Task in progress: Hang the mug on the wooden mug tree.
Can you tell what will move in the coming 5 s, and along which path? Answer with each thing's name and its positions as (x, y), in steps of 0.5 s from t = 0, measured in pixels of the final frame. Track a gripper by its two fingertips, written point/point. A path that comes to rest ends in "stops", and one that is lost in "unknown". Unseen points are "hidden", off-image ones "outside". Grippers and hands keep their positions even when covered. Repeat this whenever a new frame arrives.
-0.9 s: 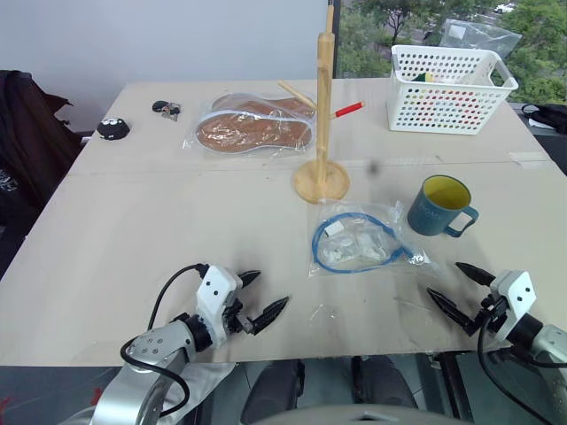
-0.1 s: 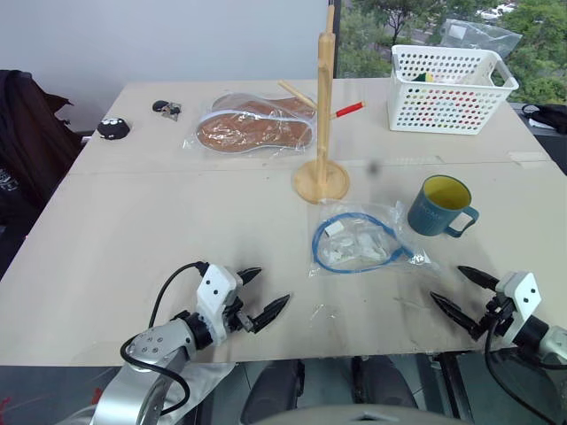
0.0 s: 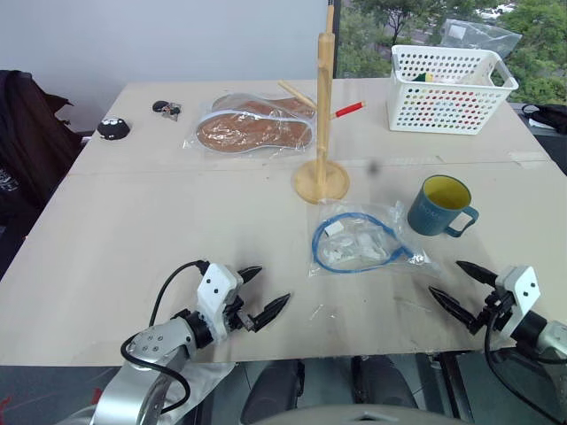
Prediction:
clear plastic bag with blue cable: (365, 239) (362, 239) (360, 238) (355, 238) (375, 192) (446, 151) (534, 175) (555, 217) (551, 215) (549, 214) (546, 212)
teal mug with yellow interior: (441, 206) (441, 206) (441, 206) (441, 206) (443, 207) (445, 207) (446, 205) (455, 207) (449, 205) (446, 203) (443, 202)
left gripper: (262, 267)/(291, 293) (280, 253)/(303, 290) (295, 242)/(314, 287) (297, 233)/(316, 279) (305, 209)/(326, 256) (341, 187)/(365, 233) (393, 177)/(415, 222) (425, 175)/(447, 222) (402, 200)/(419, 244) (395, 203)/(411, 248) (396, 203)/(414, 248)
right gripper: (455, 261)/(429, 286) (425, 248)/(400, 269) (396, 243)/(377, 254) (383, 239)/(375, 246) (406, 181)/(403, 186) (450, 119)/(447, 124) outside outside (493, 231)/(452, 228) (488, 230)/(453, 225) (469, 221)/(453, 221)

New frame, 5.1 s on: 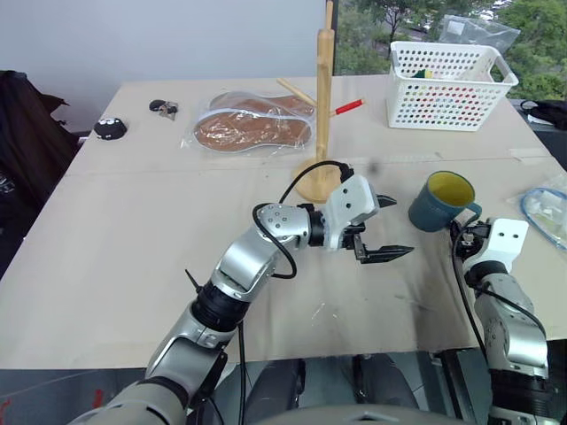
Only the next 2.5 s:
teal mug with yellow interior: (443, 202) (428, 208) (409, 156) (388, 130) (362, 124) (352, 130)
left gripper: (397, 203)/(415, 248) (363, 191)/(388, 230) (293, 162)/(335, 187) (268, 154)/(316, 175) (268, 154)/(317, 174) (269, 151)/(319, 171)
right gripper: (465, 219)/(454, 220) (445, 214)/(439, 219) (420, 138)/(416, 143) (393, 104)/(390, 110) (365, 96)/(363, 103) (363, 77)/(356, 111)

